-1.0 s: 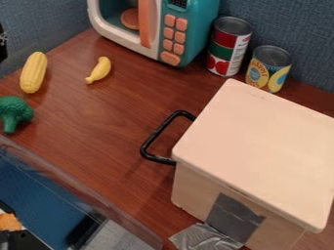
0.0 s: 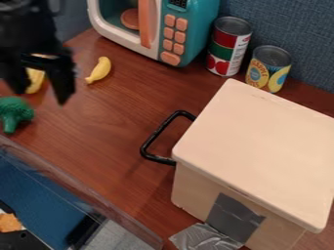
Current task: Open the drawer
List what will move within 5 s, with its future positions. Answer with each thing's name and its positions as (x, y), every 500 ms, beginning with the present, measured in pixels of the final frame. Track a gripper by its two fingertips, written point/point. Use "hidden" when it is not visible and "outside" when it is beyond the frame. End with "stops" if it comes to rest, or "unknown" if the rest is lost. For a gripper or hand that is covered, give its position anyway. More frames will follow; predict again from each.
wooden drawer with red front and black handle: (247, 171) (247, 171) (247, 171) (247, 171) (248, 171) (243, 168) (215, 153) (193, 142) (185, 138) stops
black robot gripper: (20, 94)/(62, 104) (58, 112)/(98, 123) (96, 129)/(135, 142) (127, 143)/(163, 156) (130, 145)/(160, 155) (136, 147)/(149, 150) (113, 132)/(121, 135) (93, 119)/(101, 122) (86, 116)/(93, 119) (75, 112)/(94, 120) (56, 93)/(92, 110)

